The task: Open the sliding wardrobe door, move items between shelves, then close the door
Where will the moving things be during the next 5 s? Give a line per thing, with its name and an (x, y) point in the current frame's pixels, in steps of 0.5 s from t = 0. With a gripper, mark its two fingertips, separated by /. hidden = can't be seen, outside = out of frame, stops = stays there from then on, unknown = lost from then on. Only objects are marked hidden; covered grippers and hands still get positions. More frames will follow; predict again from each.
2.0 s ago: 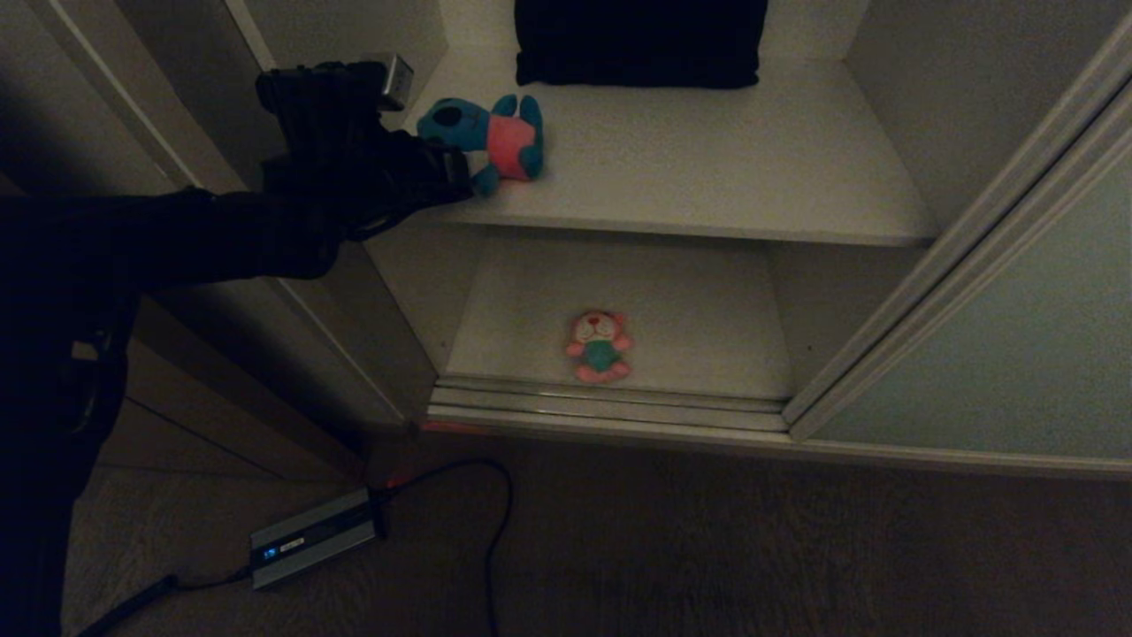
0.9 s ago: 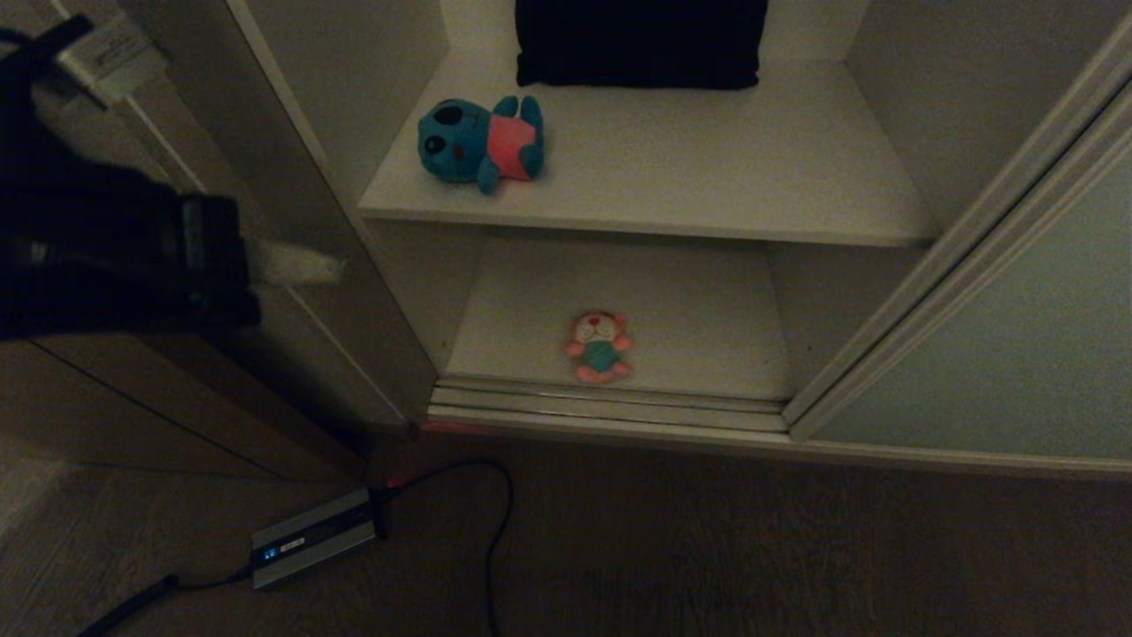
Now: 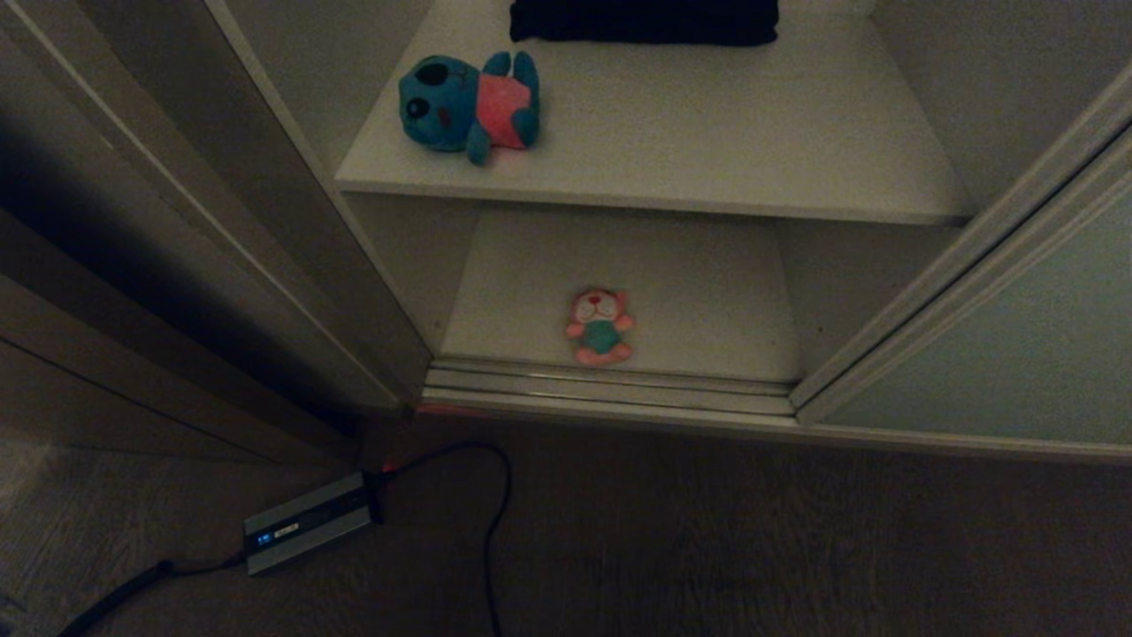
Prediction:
pink plush toy with green shirt: (600, 327) (601, 295) (603, 264) (605, 226) (607, 192) (608, 184) stops
pale green sliding wardrobe door: (1024, 329) (1028, 332) (1035, 329) (1044, 323) (1051, 313) stops
robot's left gripper: outside outside (247, 606)/(248, 607) (290, 541)/(291, 542) (334, 500)/(335, 501) (436, 406)/(437, 406) (523, 298)/(526, 298) (538, 248)/(581, 240) (563, 242)/(619, 231) (563, 226)/(626, 224) (577, 232)/(612, 233)

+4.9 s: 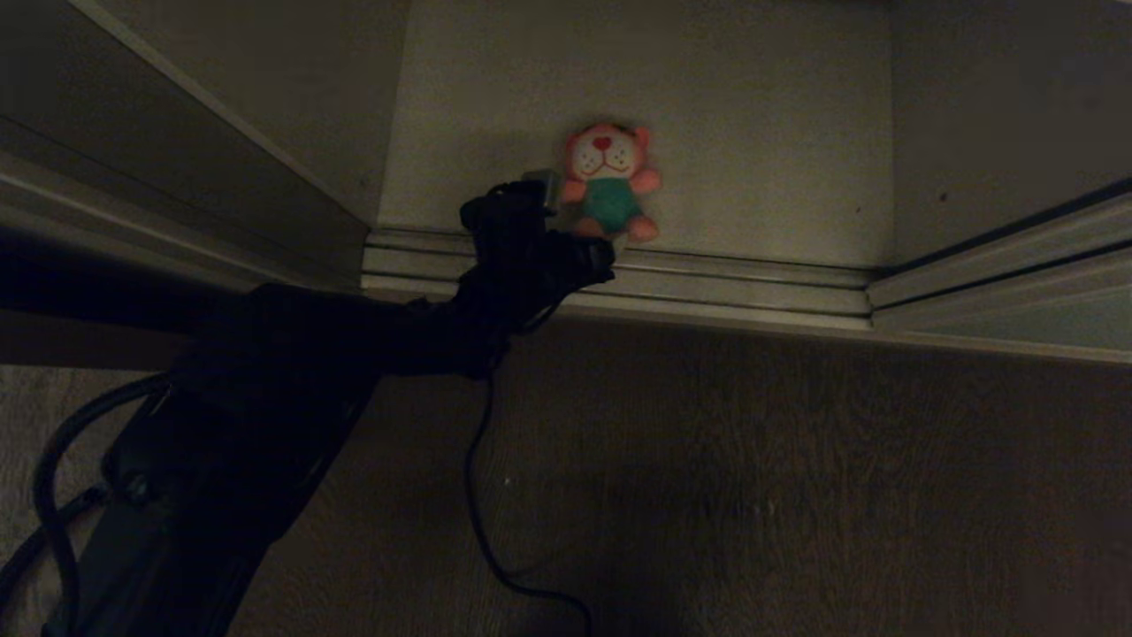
pink plush toy with green shirt: (608, 184) (608, 176) (600, 167) (586, 160) (538, 203) (453, 281) (375, 396) (339, 437) (328, 411) (340, 333) (389, 224)
pale green sliding wardrobe door: (1052, 310) (1052, 310) (1052, 310) (1052, 310) (1052, 310) (1052, 311) (1047, 319) (1039, 327) (1031, 331) stops
robot's left gripper: (572, 228)/(618, 230) (593, 230)/(595, 230) (582, 191)/(584, 191) (567, 204)/(569, 204) (507, 239)/(509, 239) (402, 334)/(404, 335) (294, 444)/(296, 445) (236, 496)/(238, 497) (226, 471)/(227, 473) (243, 437)/(244, 439) (321, 206)/(323, 206)

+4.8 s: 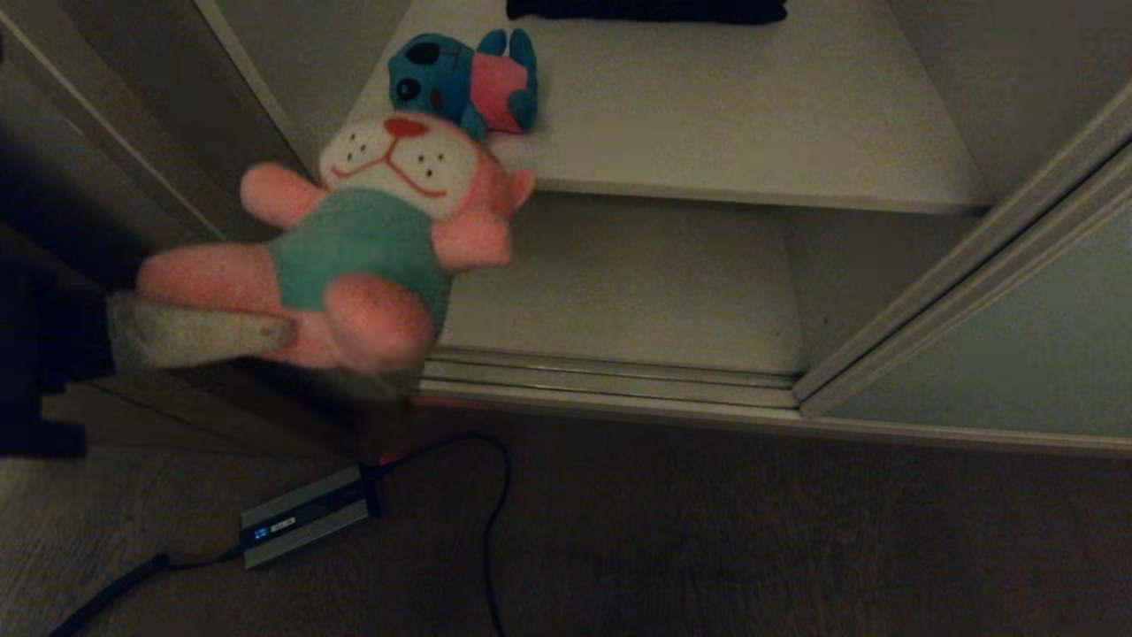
pink plush toy with green shirt: (354, 244) (443, 194) (532, 143) (606, 101) (616, 96) stops
robot's left gripper: (267, 307)/(269, 307) (439, 137)/(441, 137) (542, 122)/(545, 121) (586, 163)/(588, 163) (572, 150)/(596, 146) (526, 89)/(592, 70) (466, 47)/(518, 25) (372, 216)/(373, 216) (69, 453)/(71, 454) outside outside

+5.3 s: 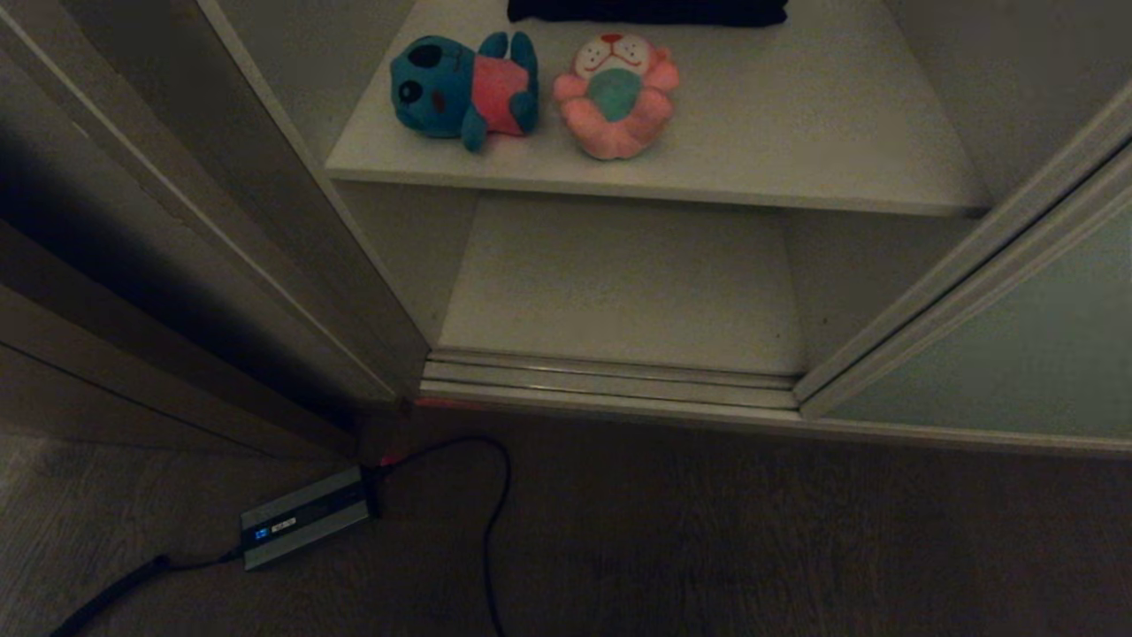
pink plush toy with green shirt: (614, 92) (612, 117) (608, 161) stops

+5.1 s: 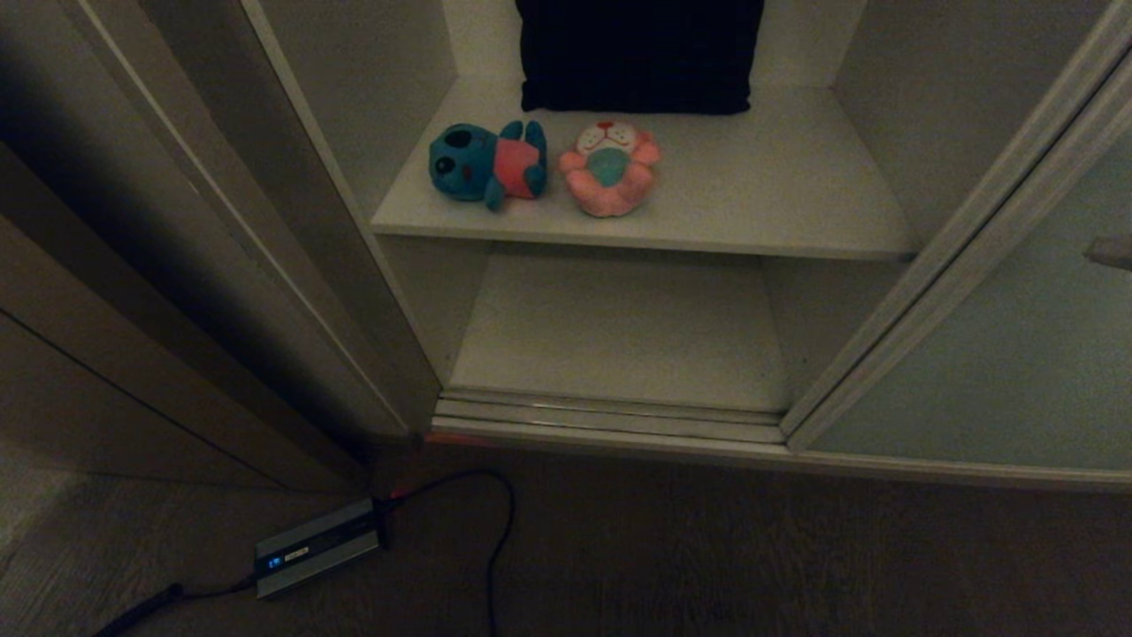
pale green sliding wardrobe door: (1019, 318) (1019, 318) (1019, 318) (1018, 317) (1011, 308) (1000, 293) (965, 261) (925, 245) (888, 232) (863, 227) (847, 225)
robot's right gripper: (1106, 228)/(1107, 229) (1064, 222)/(1066, 223) (1051, 216)/(1052, 217) (1025, 220)/(1026, 221) (1006, 218)/(1007, 219) (941, 209)/(942, 210) (845, 206)/(846, 207) (840, 289)/(841, 289) (1061, 247)/(1063, 248) outside outside

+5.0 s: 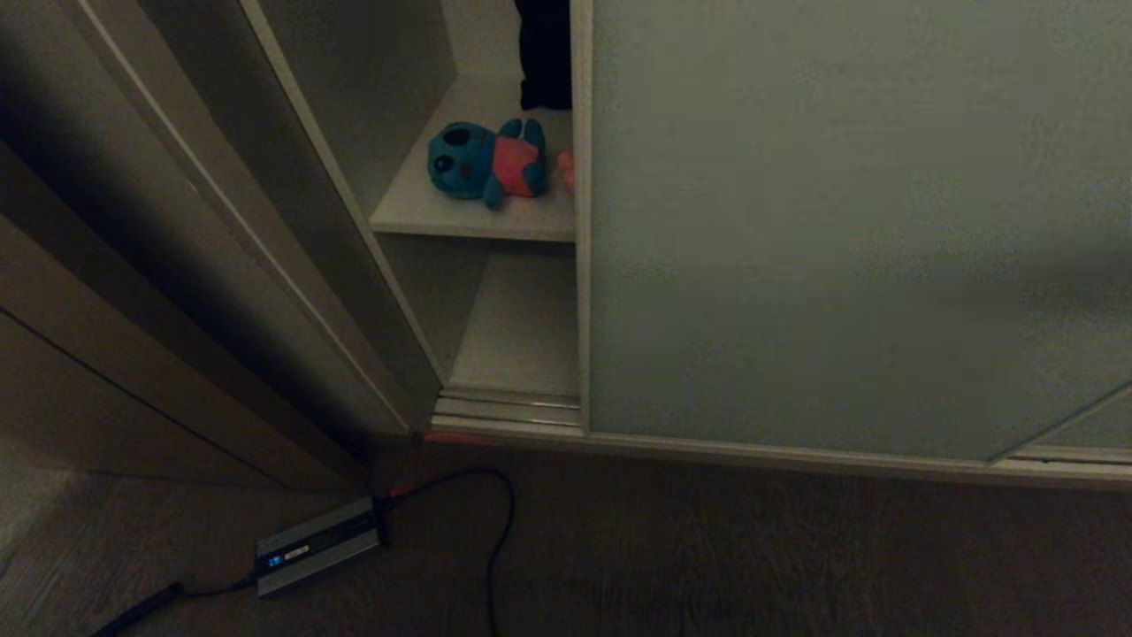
pale green sliding wardrobe door: (847, 225) (843, 224) (841, 223) (840, 223) (831, 222) (810, 218) (779, 212) (749, 206) (727, 202) (707, 199) (688, 195)

